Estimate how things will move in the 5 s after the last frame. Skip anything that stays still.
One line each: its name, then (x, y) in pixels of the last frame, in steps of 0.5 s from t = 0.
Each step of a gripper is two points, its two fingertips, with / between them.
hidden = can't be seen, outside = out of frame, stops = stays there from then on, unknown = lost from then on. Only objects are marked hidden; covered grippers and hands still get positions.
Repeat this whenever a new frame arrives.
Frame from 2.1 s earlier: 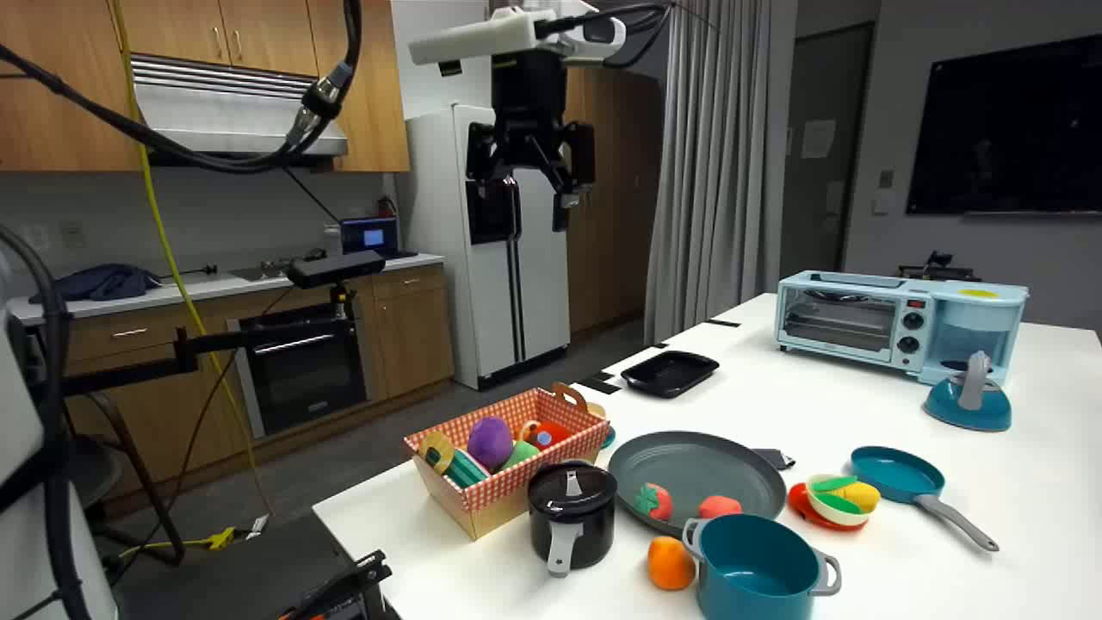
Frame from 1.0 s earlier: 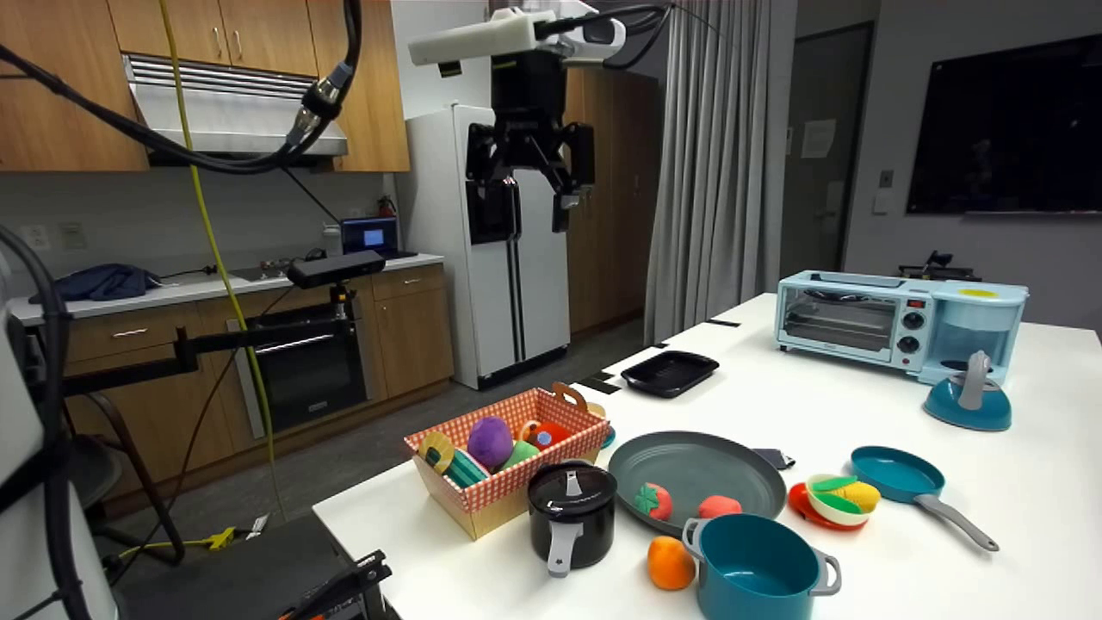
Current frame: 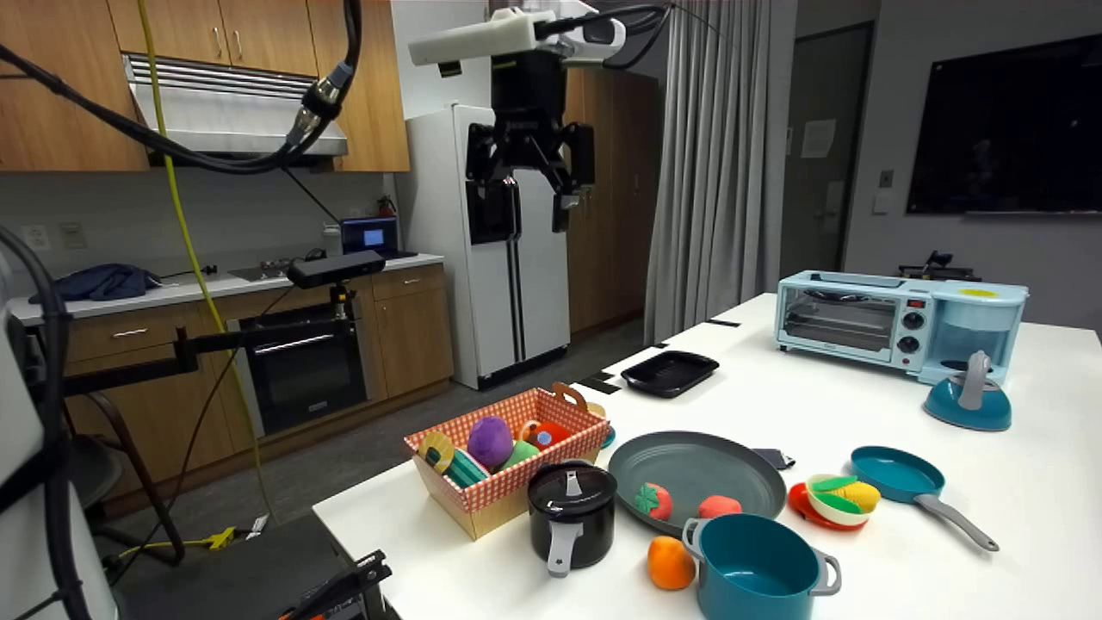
gripper: (561, 230)/(499, 223) (562, 239)/(500, 230) (611, 270)/(548, 262) (694, 318)/(628, 311) (715, 382)/(657, 368) (723, 446)/(670, 425) (761, 489)/(702, 467) (758, 496)/(698, 479) (758, 515)/(697, 498) (761, 533)/(699, 516) (760, 533)/(698, 518)

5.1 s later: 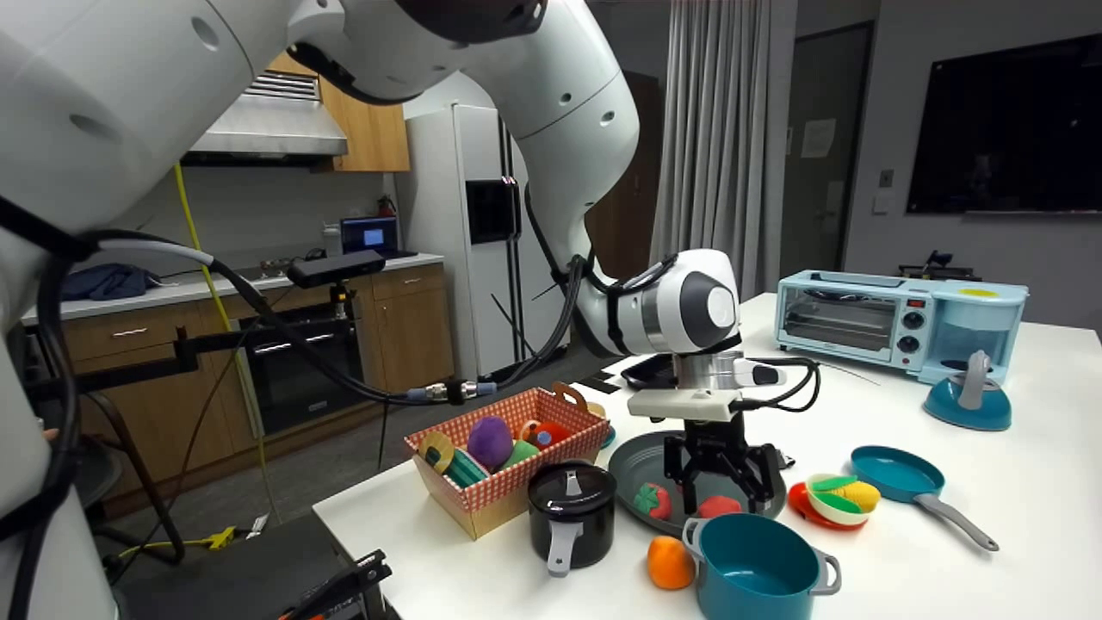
red plush fruit: (720, 512) (710, 510) (704, 509) (667, 457) (614, 393) (567, 387) (527, 397) (512, 424) stops
gripper: (756, 529)/(695, 514) (729, 513)/(684, 504) (723, 520)/(707, 517) (684, 480)/(674, 479) (626, 395)/(617, 396) (567, 389)/(558, 389) (552, 391)/(523, 389) (565, 383)/(520, 380) (610, 387)/(564, 383) (663, 404)/(614, 398) (687, 436)/(634, 426)

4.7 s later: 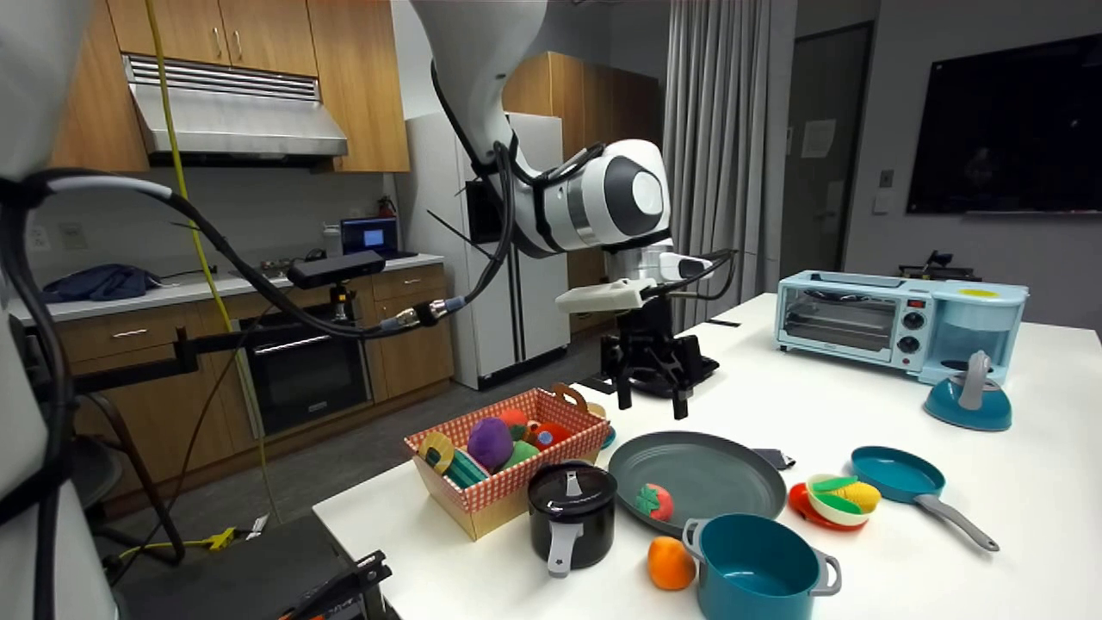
plush strawberry with green leaves: (653, 501) (653, 501) (653, 501) (653, 501) (664, 505) (681, 510) (687, 506) (672, 471) (618, 420) (562, 413) (543, 429)
gripper: (680, 416)/(629, 408) (687, 454)/(634, 442) (689, 474)/(636, 461) (697, 496)/(644, 480) (707, 515)/(653, 497) (710, 525)/(668, 511) (700, 525)/(686, 520) (681, 481)/(673, 479) (625, 418)/(618, 418) (556, 420)/(549, 420) (543, 427)/(512, 425)

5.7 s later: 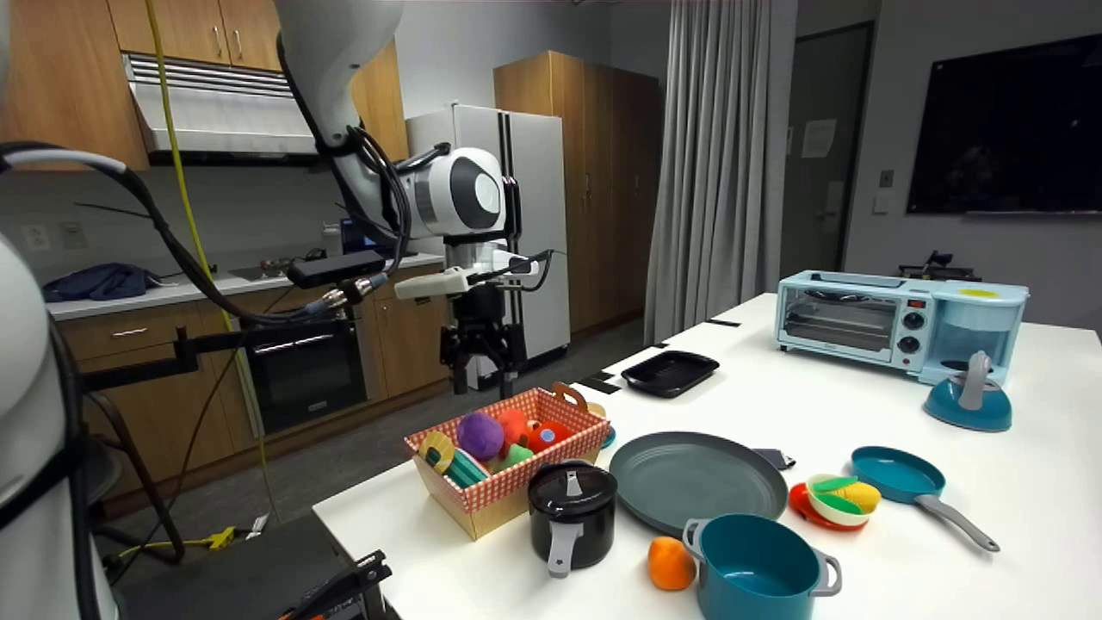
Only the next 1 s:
gripper: (507, 396)/(465, 393) (519, 352)/(476, 349) (511, 334)/(465, 329)

